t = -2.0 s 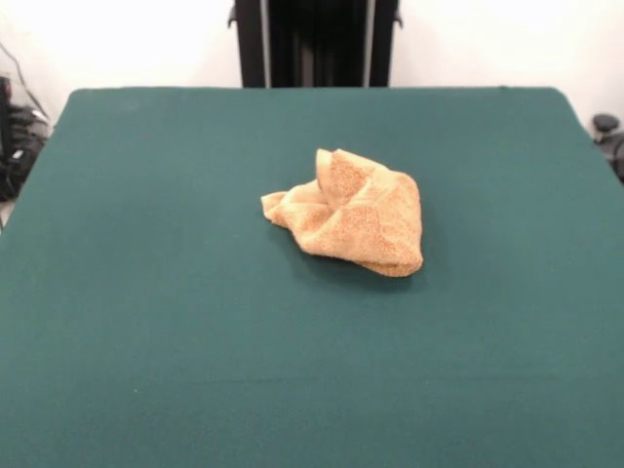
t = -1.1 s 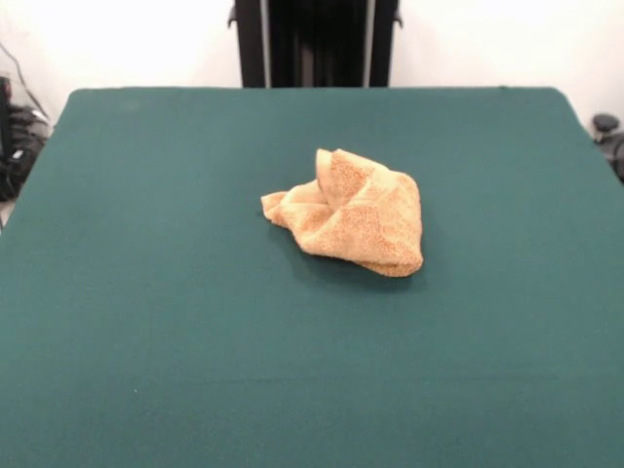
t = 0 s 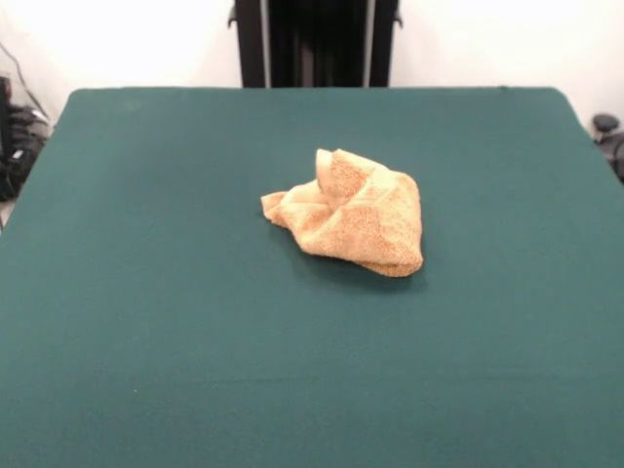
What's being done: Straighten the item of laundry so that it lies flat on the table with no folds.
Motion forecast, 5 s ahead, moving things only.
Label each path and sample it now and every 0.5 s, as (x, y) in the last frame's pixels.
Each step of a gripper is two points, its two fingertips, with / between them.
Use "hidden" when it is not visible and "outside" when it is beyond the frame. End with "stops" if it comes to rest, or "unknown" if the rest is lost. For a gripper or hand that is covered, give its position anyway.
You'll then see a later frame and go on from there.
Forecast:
gripper: outside (155, 26)/(126, 16) (185, 75)/(154, 69) (197, 112)/(166, 108) (222, 149)/(190, 146) (257, 175)/(224, 172) (257, 201)/(224, 197) (253, 215)/(221, 210) (249, 216)/(219, 211) (250, 217)/(221, 213) (256, 219)/(227, 215)

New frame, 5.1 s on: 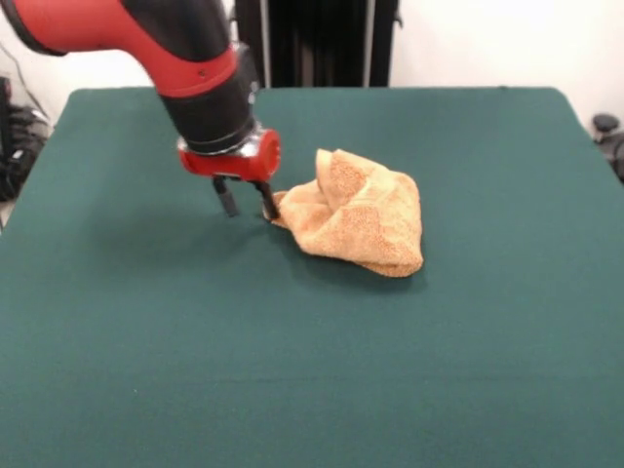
orange towel: (357, 213) (386, 207) (422, 216) (437, 225) (437, 225) (437, 225) (437, 225) (437, 225) (437, 225) (438, 222) (446, 214)
gripper: (268, 220)/(238, 216) (340, 219)/(305, 217) (368, 221)/(331, 219) (359, 230)/(324, 227) (345, 246)/(311, 243) (330, 252)/(299, 248) (329, 253)/(299, 249) (328, 254)/(299, 249) (327, 257)/(302, 252) (353, 228)/(329, 224) (373, 185)/(349, 182)

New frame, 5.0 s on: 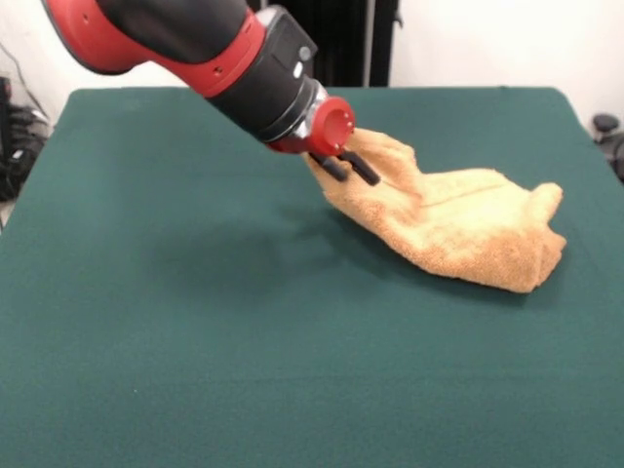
orange towel: (446, 214) (448, 212) (453, 212) (455, 211) (454, 209) (445, 209) (437, 220) stops
gripper: (373, 185)/(349, 182) (377, 179)/(353, 175) (395, 178)/(369, 175) (401, 177)/(376, 173) (403, 175)/(379, 171) (391, 145)/(368, 141) (370, 125)/(349, 120) (317, 162)/(292, 156) (274, 206)/(245, 199) (254, 216)/(225, 209) (220, 241)/(192, 233)

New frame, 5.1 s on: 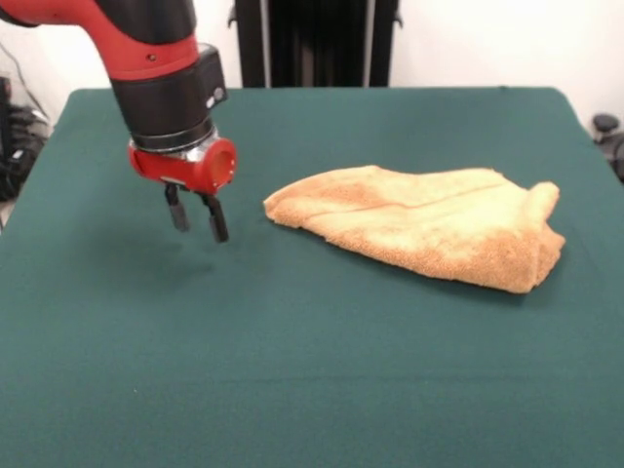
orange towel: (436, 223) (436, 223) (436, 223) (442, 222) (452, 215) (463, 207) stops
gripper: (219, 242)/(191, 233) (239, 246)/(219, 238) (306, 230)/(288, 223) (344, 223)/(325, 216) (371, 199)/(353, 193) (400, 172)/(379, 166) (371, 149)/(346, 141) (346, 132)/(320, 122) (329, 168)/(303, 157) (324, 169)/(299, 159) (321, 172)/(298, 162)

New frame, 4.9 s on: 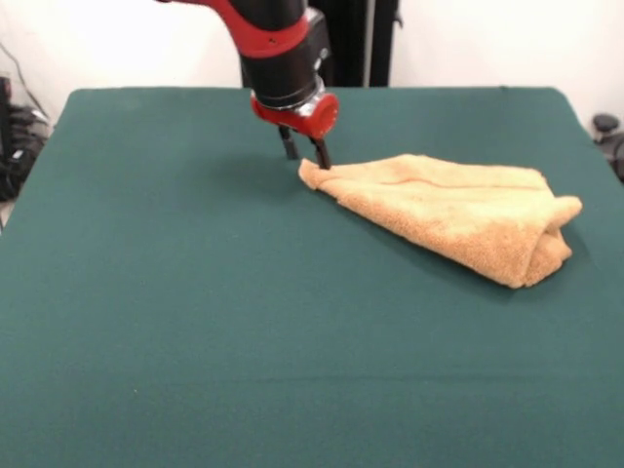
orange towel: (464, 210) (464, 210) (464, 210) (464, 210) (465, 210) (466, 210) (467, 210) (469, 210) (473, 184) (476, 178) (464, 178)
gripper: (321, 172)/(298, 162) (322, 172)/(299, 163) (321, 170)/(299, 162) (324, 169)/(302, 162) (344, 179)/(320, 176) (345, 180)/(321, 177) (333, 181)/(333, 181) (342, 177)/(342, 177) (412, 91)/(412, 91) (406, 70)/(406, 70) (384, 73)/(384, 73)

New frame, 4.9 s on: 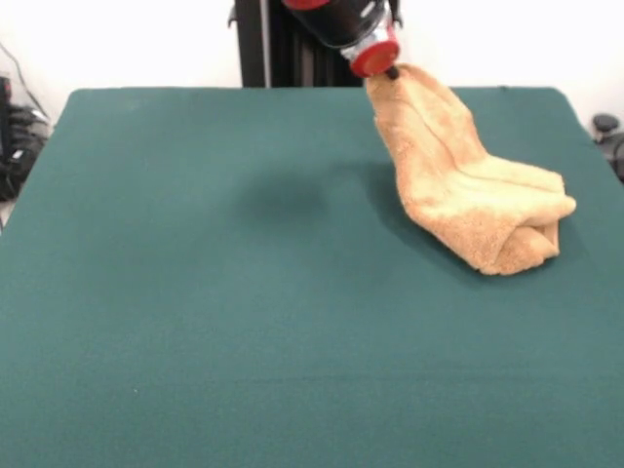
orange towel: (467, 178) (453, 176) (441, 193) (438, 196) (441, 190) (448, 184) (456, 183) (459, 195) stops
gripper: (383, 73)/(383, 73) (345, 92)/(345, 92) (301, 157)/(301, 157) (303, 159)/(303, 159) (341, 127)/(341, 127) (378, 115)/(378, 115) (397, 128)/(397, 128) (393, 160)/(393, 160) (393, 162)/(393, 162) (392, 164)/(392, 164) (383, 172)/(383, 172)

